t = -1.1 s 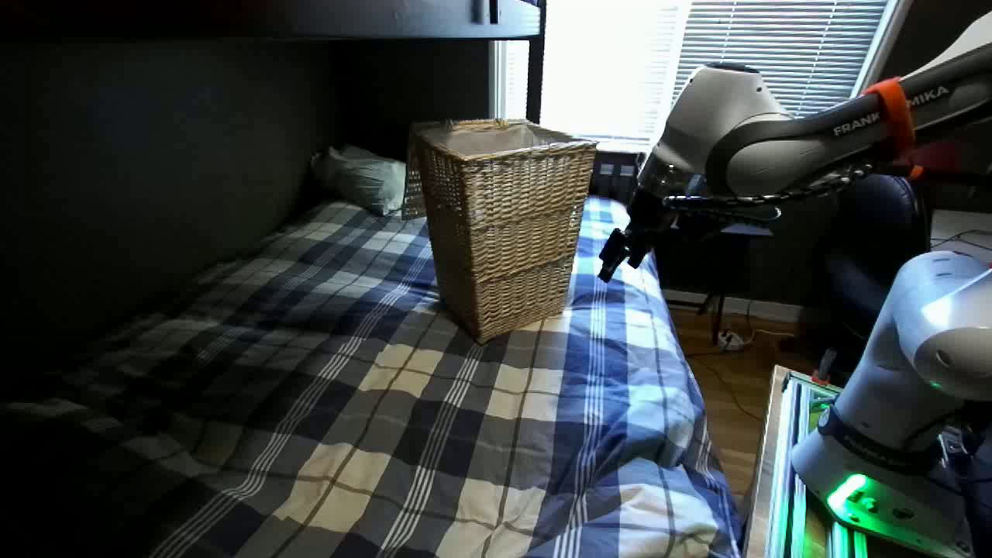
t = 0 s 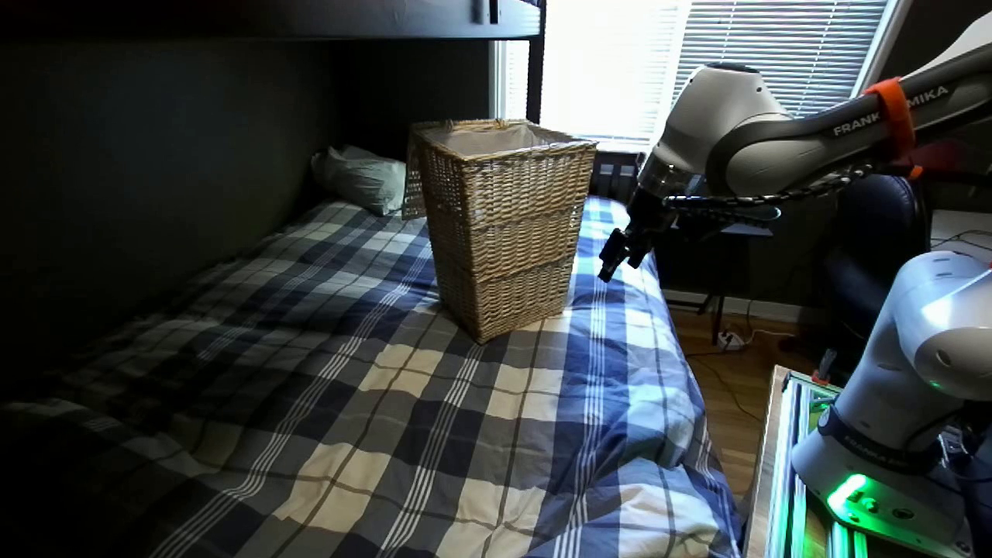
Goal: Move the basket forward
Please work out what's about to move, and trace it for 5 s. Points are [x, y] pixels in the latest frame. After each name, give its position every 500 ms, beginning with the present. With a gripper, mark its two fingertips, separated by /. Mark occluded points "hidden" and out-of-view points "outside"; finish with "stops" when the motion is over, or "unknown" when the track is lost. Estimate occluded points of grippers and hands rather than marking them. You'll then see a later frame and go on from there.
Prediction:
black robot gripper: [603, 281]/[601, 259] [588, 247]/[588, 226] [573, 213]/[575, 194] [562, 186]/[564, 167] [560, 171]/[557, 151] [558, 156]/[551, 134] [561, 153]/[547, 130] [563, 167]/[547, 142] [565, 169]/[556, 154] [571, 167]/[567, 161] [579, 169]/[574, 163]

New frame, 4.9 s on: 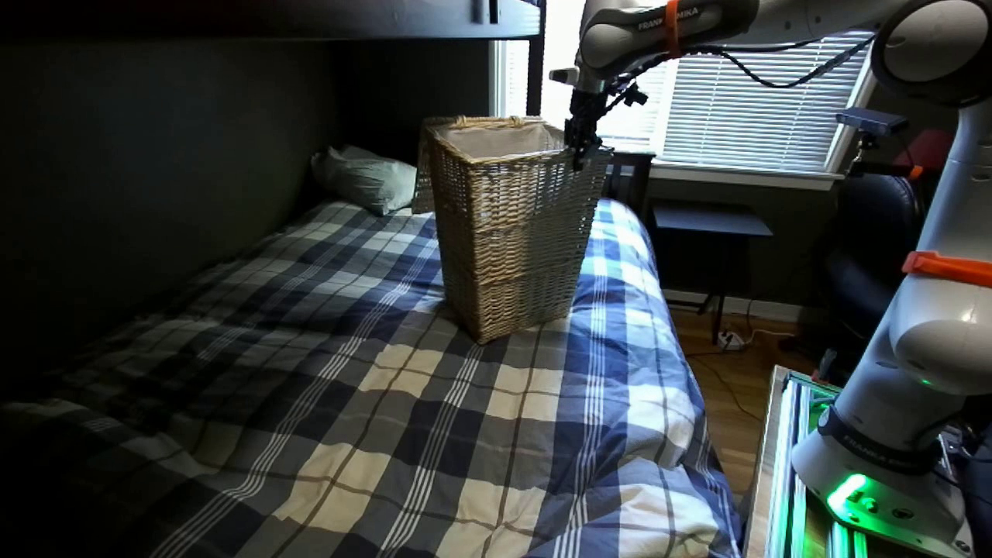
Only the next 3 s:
wicker laundry basket: [515, 225] [521, 236] [527, 248] [532, 269] [544, 287] [554, 289] [566, 293]
black robot gripper: [577, 169]/[572, 163] [584, 169]/[579, 163] [592, 169]/[586, 163] [618, 174]/[612, 168] [640, 181]/[632, 174] [640, 170]/[609, 158] [641, 151]/[601, 134]

